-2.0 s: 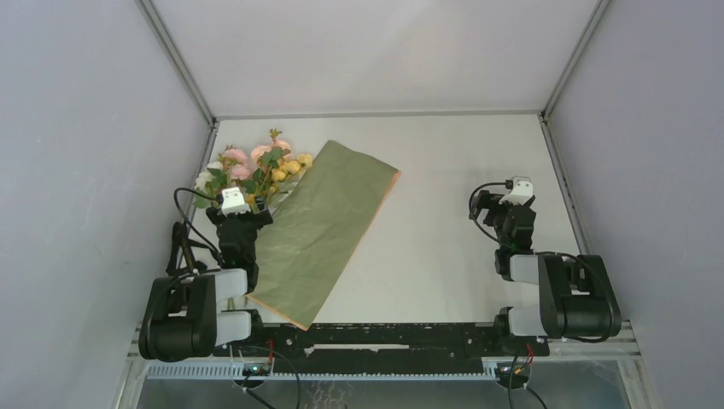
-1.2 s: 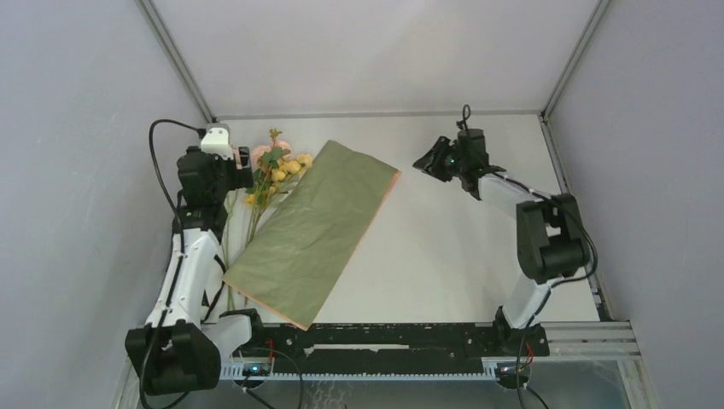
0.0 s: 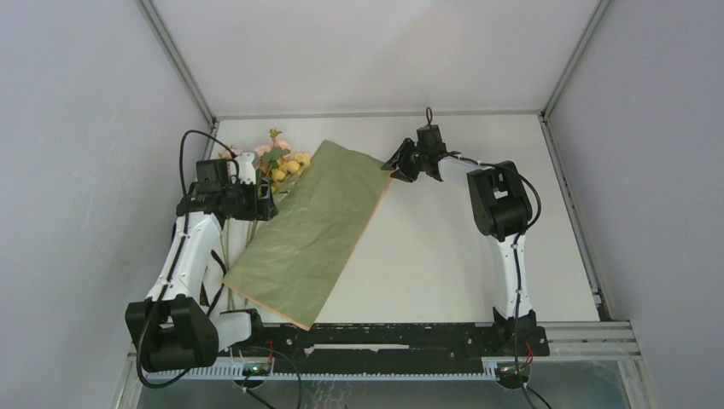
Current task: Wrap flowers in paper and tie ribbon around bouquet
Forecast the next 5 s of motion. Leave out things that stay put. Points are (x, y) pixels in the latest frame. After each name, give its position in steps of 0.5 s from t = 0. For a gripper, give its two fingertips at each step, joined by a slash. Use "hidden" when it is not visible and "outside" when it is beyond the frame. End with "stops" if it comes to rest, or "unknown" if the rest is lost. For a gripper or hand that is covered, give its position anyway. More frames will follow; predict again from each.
green and orange wrapping paper: (317, 232) (315, 230) (386, 188) (416, 161) (410, 174) (402, 176) (396, 206) (393, 231) (397, 218) (404, 210) (412, 203)
robot's left gripper: (255, 210)/(277, 211) (256, 211)/(278, 213) (260, 200)/(281, 205) (339, 171)/(356, 206) (360, 159)/(383, 190) (372, 186)/(372, 186) (354, 152)/(354, 152) (350, 172)/(350, 172) (353, 171)/(353, 171) (359, 165)/(359, 165) (367, 161)/(367, 161)
robot's right gripper: (383, 168)/(391, 175) (377, 165)/(377, 165) (445, 107)/(445, 107) (423, 108)/(423, 108) (423, 101)/(423, 101) (457, 105)/(478, 109) (494, 149)/(524, 156) (485, 193)/(507, 203) (487, 193)/(507, 203) (464, 199)/(484, 206) (456, 203)/(475, 209)

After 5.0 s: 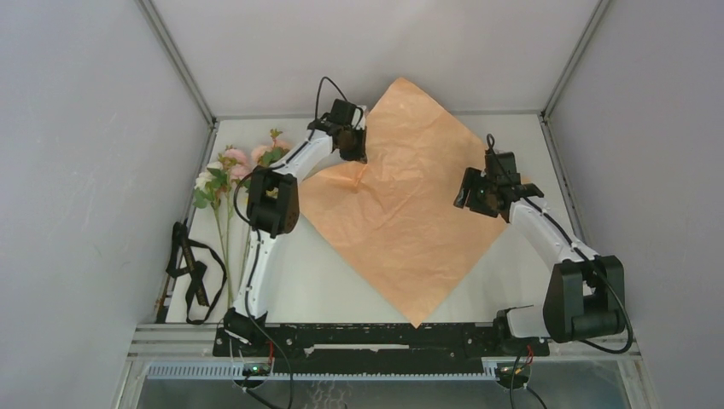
green and orange wrapping paper: (413, 202) (412, 227) stops
white flower stem: (218, 219) (218, 219) (218, 219) (218, 219) (218, 219) (219, 219) (220, 218) (233, 198) (271, 147) (325, 140) (379, 150)
robot's left gripper: (367, 161)/(367, 161) (337, 141)/(357, 148) (338, 220)/(347, 229) (302, 193)/(320, 205) (194, 217)/(208, 213) (210, 229)/(220, 226) (209, 222)/(223, 217) (209, 216)/(209, 216) (239, 149)/(239, 149) (318, 152)/(318, 152) (232, 175)/(254, 170)
robot's right gripper: (456, 204)/(474, 209) (443, 216)/(459, 219) (437, 232)/(450, 234) (439, 222)/(452, 224) (438, 211)/(450, 213) (439, 213)/(451, 215) (438, 214)/(450, 216) (439, 214)/(451, 215) (375, 209)/(394, 203) (301, 199)/(304, 197) (380, 200)/(380, 200)

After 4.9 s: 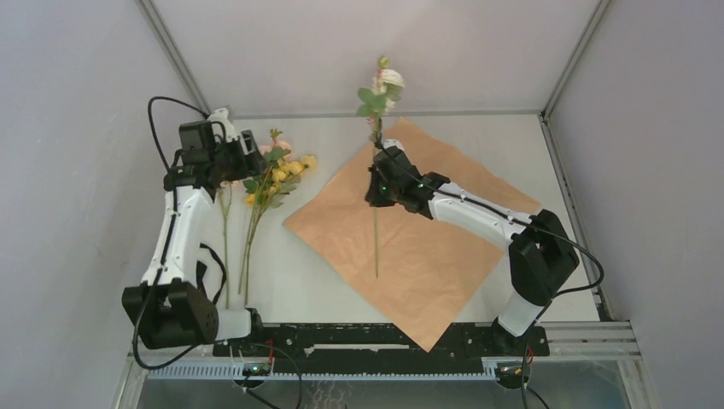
white flower stem: (378, 148) (388, 162) (399, 176) (405, 184) stops
pink flower stem: (226, 218) (221, 218) (216, 217) (211, 188) (252, 137) (313, 149) (401, 175) (403, 183) (402, 189) stops
peach flower stem: (260, 199) (260, 199) (260, 199) (260, 199) (260, 199) (260, 199) (260, 199) (250, 188) (238, 177) (276, 138) (326, 121)
robot's left gripper: (245, 167)/(267, 163) (216, 222)/(231, 218) (224, 215)/(224, 215) (201, 185)/(201, 185) (280, 150)/(280, 150) (273, 163)/(291, 161) (242, 213)/(254, 214) (251, 221)/(255, 221) (242, 209)/(242, 209) (269, 148)/(269, 148) (314, 160)/(314, 160)
robot's right gripper: (369, 198)/(369, 198) (402, 214)/(419, 213) (399, 213)/(417, 211) (366, 214)/(392, 206) (278, 202)/(299, 187) (327, 190)/(327, 190) (409, 200)/(409, 200) (408, 205)/(424, 204) (399, 197)/(419, 194) (328, 199)/(350, 187) (297, 192)/(297, 192)

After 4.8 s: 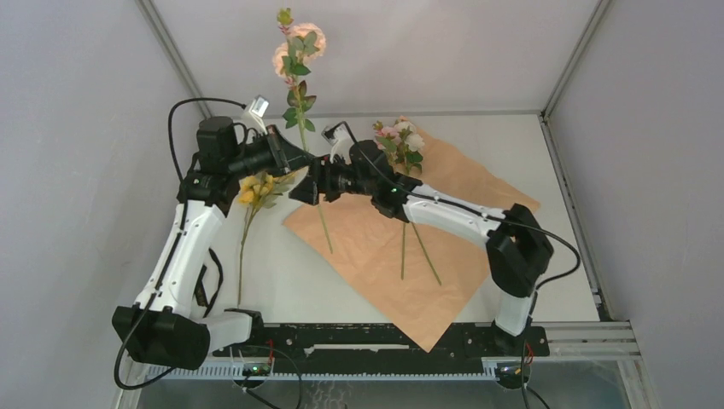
green and orange wrapping paper: (412, 227) (412, 227) (412, 227) (412, 227) (412, 227) (412, 227) (412, 227) (412, 227) (411, 227) (402, 222) (386, 211)
white flower stem: (405, 184) (405, 184) (405, 184) (405, 184) (405, 184) (405, 184) (405, 184) (405, 184) (404, 184) (394, 179) (379, 169)
pink flower stem: (402, 190) (402, 190) (402, 190) (402, 190) (402, 190) (402, 190) (402, 190) (402, 190) (400, 189) (390, 184) (373, 175)
peach flower stem: (304, 111) (371, 143) (418, 170) (431, 184) (433, 184) (433, 184) (433, 184) (433, 184) (432, 184) (422, 178) (406, 168)
yellow flower stem: (261, 208) (261, 208) (261, 206) (262, 189) (267, 126) (295, 122) (358, 151) (405, 174) (405, 175) (395, 169) (378, 159)
robot's left gripper: (315, 157)/(315, 157) (264, 187)/(281, 187) (244, 228)/(252, 230) (251, 222)/(251, 222) (269, 162)/(269, 162) (313, 168)/(313, 168) (290, 199)/(315, 191) (304, 251)/(325, 234) (321, 241)/(331, 232) (316, 229)/(316, 229) (294, 222)/(301, 215)
robot's right gripper: (293, 193)/(306, 187) (372, 204)/(372, 204) (408, 216)/(424, 214) (412, 217)/(430, 215) (349, 213)/(374, 200) (298, 203)/(303, 200) (381, 217)/(381, 217) (408, 218)/(430, 219) (492, 231)/(509, 244) (481, 218)/(493, 228) (455, 215)/(470, 222)

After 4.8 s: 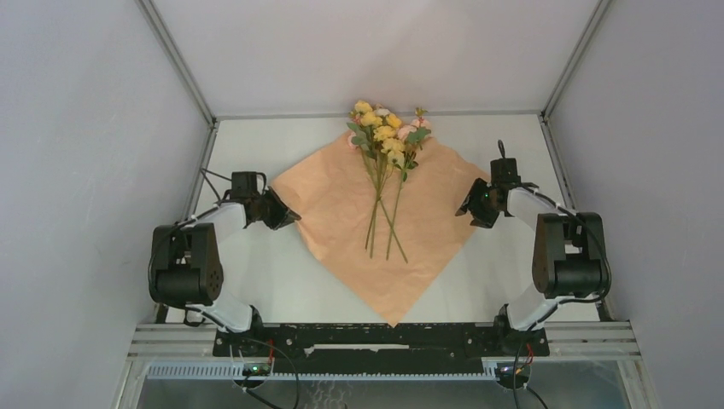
robot's left gripper: (299, 217)/(299, 217) (279, 194)/(285, 191) (356, 214)/(357, 214) (379, 213)/(380, 213) (376, 208)/(380, 210) (345, 245)/(353, 267) (361, 282)/(357, 310) (379, 288)/(373, 310) (375, 289)/(375, 289) (382, 263)/(382, 263) (371, 241)/(371, 241)
robot's right gripper: (459, 214)/(472, 222) (436, 221)/(447, 223) (415, 195)/(415, 195) (392, 200)/(392, 200) (409, 204)/(412, 205) (425, 271)/(445, 277) (400, 292)/(417, 299) (397, 282)/(413, 291) (410, 275)/(426, 284) (424, 221)/(437, 229) (423, 219)/(438, 224)

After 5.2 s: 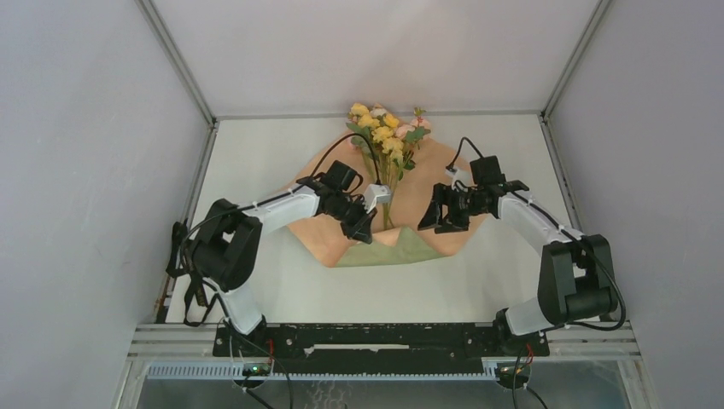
robot's left gripper: (372, 242)/(372, 242) (371, 241)/(371, 241) (358, 217)/(366, 227) (381, 238)/(385, 244) (369, 246)/(374, 251) (362, 244)/(367, 249) (401, 248)/(403, 251) (371, 259)/(373, 261) (339, 268)/(340, 270) (386, 216)/(390, 221) (388, 230)/(393, 234)
robot's right gripper: (419, 227)/(434, 231) (416, 244)/(427, 244) (419, 240)/(419, 240) (424, 241)/(424, 241) (433, 230)/(440, 232) (419, 254)/(419, 254) (422, 253)/(422, 253) (424, 254)/(424, 254) (426, 254)/(426, 254) (427, 253)/(427, 253) (438, 250)/(445, 254)

